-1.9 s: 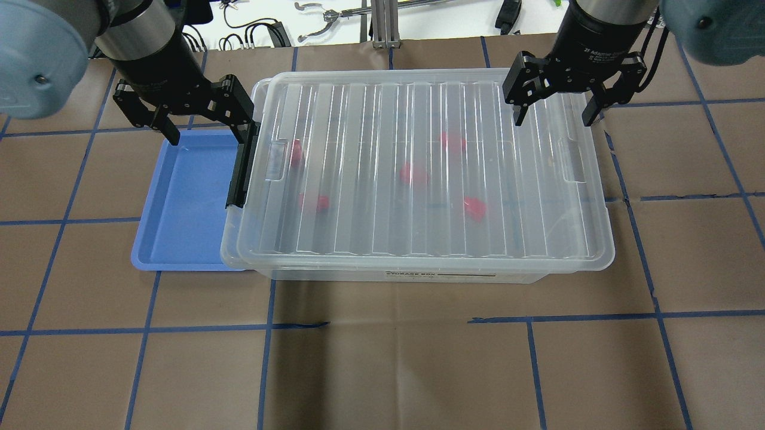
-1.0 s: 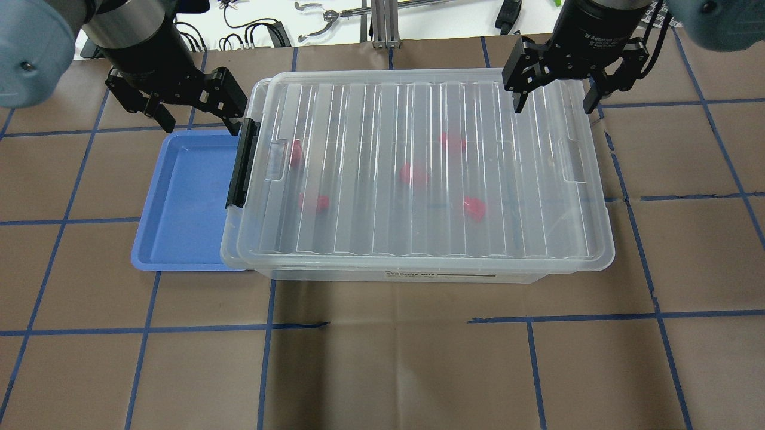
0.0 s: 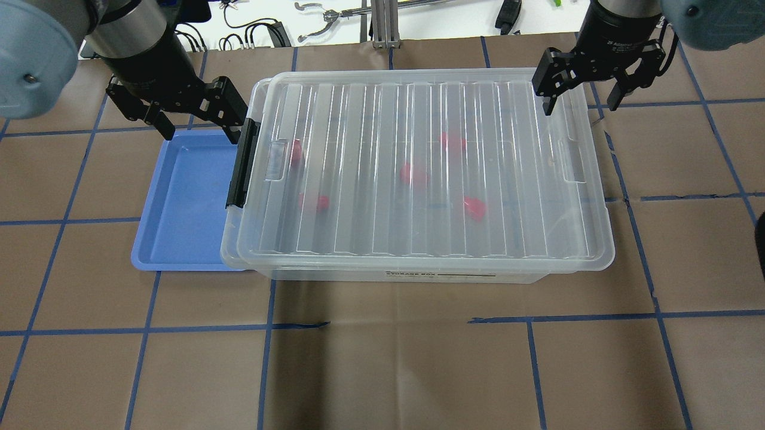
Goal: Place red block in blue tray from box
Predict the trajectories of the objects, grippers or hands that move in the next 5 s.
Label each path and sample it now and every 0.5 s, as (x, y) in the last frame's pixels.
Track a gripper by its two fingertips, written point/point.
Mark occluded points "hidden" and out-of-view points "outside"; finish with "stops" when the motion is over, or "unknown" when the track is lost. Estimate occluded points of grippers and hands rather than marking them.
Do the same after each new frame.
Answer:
clear plastic box lid: (424, 166) (424, 166) (425, 166) (426, 166) (431, 167) (441, 167) (459, 167) (481, 166) (503, 167) (521, 167) (527, 167)
robot's left gripper: (175, 136)/(235, 139) (177, 132)/(237, 135) (178, 131)/(238, 134) (179, 131)/(238, 133) (179, 131)/(238, 133) (180, 130)/(239, 132) (181, 130)/(239, 131) (181, 131)/(240, 132) (182, 129)/(240, 131) (187, 127)/(244, 128) (189, 125)/(246, 127)
robot's right gripper: (548, 111)/(607, 107) (584, 135)/(637, 132) (587, 162)/(640, 160) (587, 171)/(640, 168) (591, 175)/(643, 168) (604, 176)/(654, 163) (620, 175)/(672, 165) (637, 175)/(690, 168) (659, 176)/(712, 171) (685, 179)/(740, 174) (699, 166)/(757, 162)

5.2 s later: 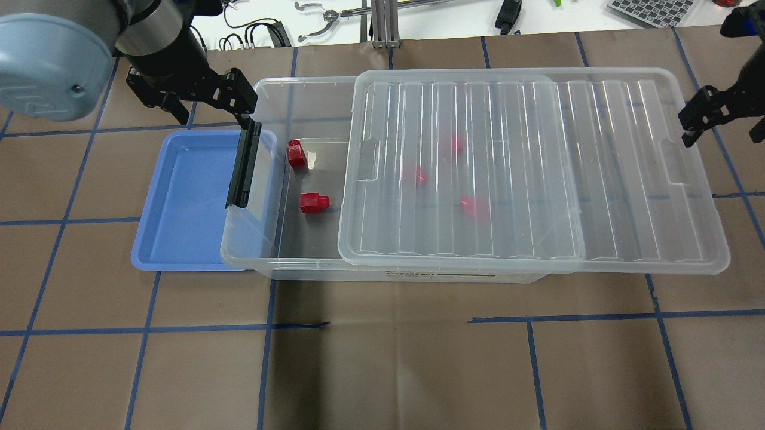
robot's left gripper: (189, 121)/(245, 125) (192, 124)/(247, 131) (208, 121)/(252, 144) (225, 125)/(261, 155) (236, 150)/(264, 186) (252, 162)/(264, 204) (273, 151)/(273, 193) (297, 152)/(295, 191) (303, 168)/(301, 203) (308, 180)/(305, 213) (310, 184)/(308, 215)
robot's right gripper: (688, 143)/(750, 140) (606, 101)/(676, 104) (528, 107)/(597, 113) stops

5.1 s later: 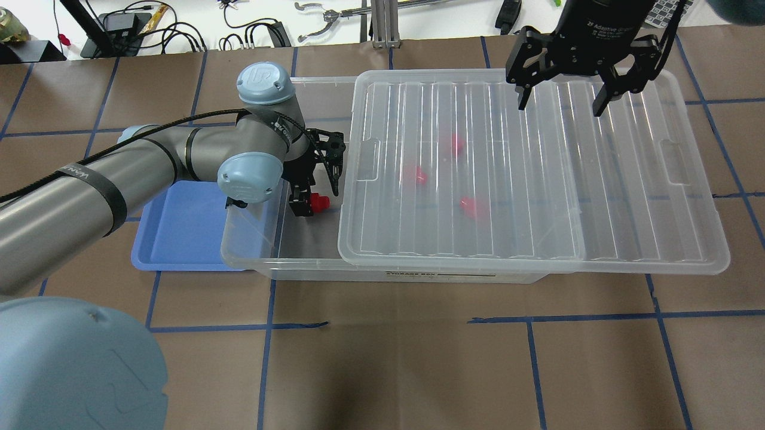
red block: (314, 203) (316, 200) (305, 178) (280, 149) (244, 127) (204, 131) (188, 141) (192, 155) (206, 178) (214, 189) (214, 192)
robot's left gripper: (310, 185)/(308, 214) (311, 195)/(310, 208) (302, 172)/(301, 187) (281, 144)/(280, 160) (236, 123)/(236, 140) (201, 129)/(200, 145) (176, 135)/(174, 149) (188, 152)/(186, 166) (204, 176)/(203, 190) (211, 184)/(210, 198) (206, 164)/(203, 196)
robot's right gripper: (524, 106)/(592, 112) (523, 106)/(591, 112) (523, 106)/(591, 112) (524, 106)/(593, 112) (525, 106)/(594, 112) (526, 105)/(594, 110) (603, 97)/(668, 98) (704, 137)/outside (753, 176)/outside (749, 187)/outside (719, 175)/outside

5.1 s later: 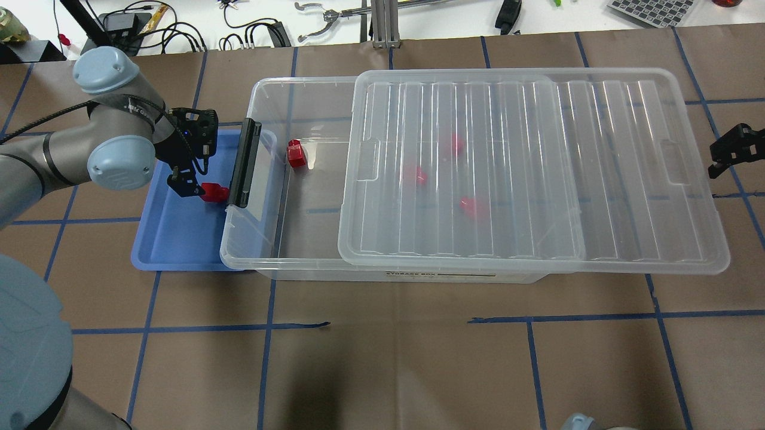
clear plastic box lid: (530, 167) (516, 167) (498, 167) (480, 167) (460, 167) (445, 166) (434, 166) (427, 166) stops
robot's left gripper: (203, 160)/(201, 193) (195, 120)/(197, 153) (214, 81)/(230, 114) (223, 66)/(259, 93) (208, 86)/(259, 99) (191, 107)/(251, 109) (181, 141)/(242, 142) (179, 138)/(240, 140) (181, 138)/(242, 140) (188, 136)/(248, 138) (188, 134)/(248, 136)
robot's right gripper: (715, 174)/outside (696, 177)/(751, 184) (675, 179)/(728, 184) (654, 182)/(706, 186) (633, 182)/(684, 187) (617, 180)/(667, 185) (606, 181)/(656, 186) (597, 180)/(645, 186) (599, 171)/(649, 176) (605, 128)/(662, 130) (530, 93)/(594, 100)

